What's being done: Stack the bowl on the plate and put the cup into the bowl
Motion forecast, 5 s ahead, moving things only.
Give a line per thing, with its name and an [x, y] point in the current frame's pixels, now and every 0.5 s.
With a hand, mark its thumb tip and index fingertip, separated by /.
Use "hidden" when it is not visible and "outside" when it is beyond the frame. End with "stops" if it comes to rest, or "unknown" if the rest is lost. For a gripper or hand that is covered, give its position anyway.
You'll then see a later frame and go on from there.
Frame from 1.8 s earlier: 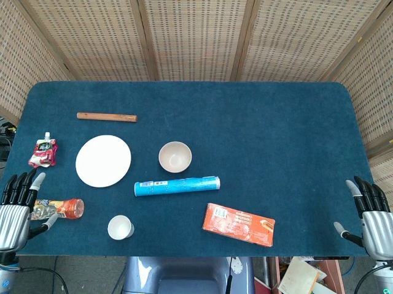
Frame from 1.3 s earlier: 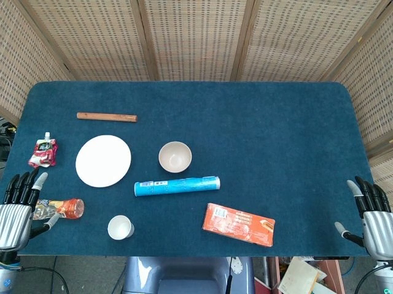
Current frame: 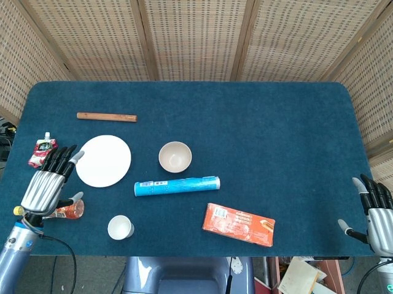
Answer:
beige bowl: [175, 157] [175, 157] [175, 157] [175, 157] [175, 157] [178, 155] [172, 149] [139, 144] [106, 148] [97, 152] [97, 154]
left robot hand: [82, 194]/[83, 152] [109, 177]/[119, 145] [132, 171]/[143, 147] [151, 171]/[161, 152] [159, 170]/[168, 155] [164, 168]/[173, 155] [159, 163]/[167, 150] [128, 159]/[133, 146] [97, 163]/[99, 151] [89, 166]/[91, 155] [90, 170]/[93, 156]
right robot hand: [340, 221]/[354, 179] [340, 219]/[355, 178] [344, 218]/[360, 177] [350, 216]/[371, 175] [354, 216]/[376, 175] [358, 216]/[381, 175] [358, 216]/[382, 176] [360, 217]/[384, 177] stops

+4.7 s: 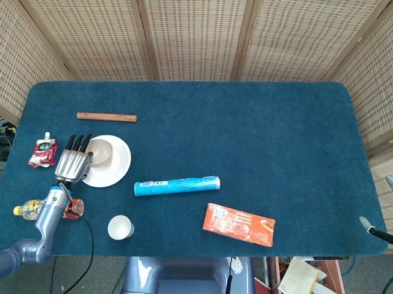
white paper cup: [121, 227] [121, 227] [121, 227] [121, 227] [121, 227] [121, 227] [121, 227] [121, 227] [123, 225] [122, 218] [105, 186]
left robot hand: [89, 167]/[91, 156] [90, 172]/[93, 156] [89, 175]/[94, 151] [89, 178]/[95, 148] [85, 212]/[91, 193] [96, 230]/[102, 216] [106, 237]/[113, 226] [111, 239]/[117, 228] [115, 235]/[120, 228] [113, 227]/[117, 220] [97, 196]/[99, 189]

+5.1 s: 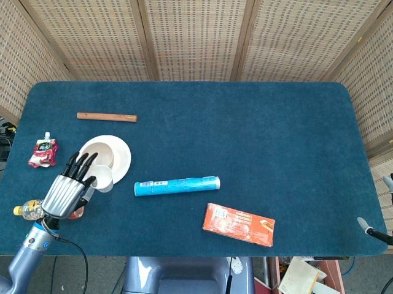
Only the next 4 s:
white paper cup: [101, 178] [91, 152] [90, 147] [91, 150] [93, 154] stops
left robot hand: [93, 188]/[95, 182] [84, 161]/[86, 155] [84, 156]/[86, 149] [88, 158]/[89, 148] [94, 165]/[94, 148] [89, 167]/[88, 144] [78, 164]/[74, 138] [84, 169]/[84, 143] [94, 190]/[89, 150]

